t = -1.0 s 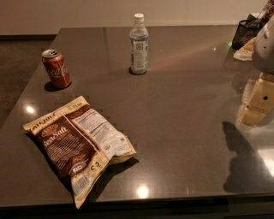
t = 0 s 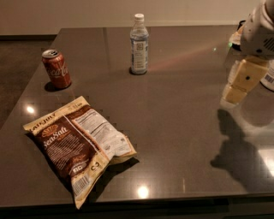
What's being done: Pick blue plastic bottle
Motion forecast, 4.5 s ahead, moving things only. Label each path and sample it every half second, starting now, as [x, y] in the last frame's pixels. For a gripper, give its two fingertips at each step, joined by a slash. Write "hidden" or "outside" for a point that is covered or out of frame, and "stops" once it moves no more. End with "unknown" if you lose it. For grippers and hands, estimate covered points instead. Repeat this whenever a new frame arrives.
robot gripper: [226, 105]/[231, 40] [208, 87]/[221, 32] [190, 69]/[211, 23] [174, 61]/[194, 21] [162, 56]/[182, 21] [151, 56]/[171, 22] [142, 57]/[162, 23] [133, 56]/[153, 24] [128, 54]/[148, 24] [130, 48]/[140, 32]

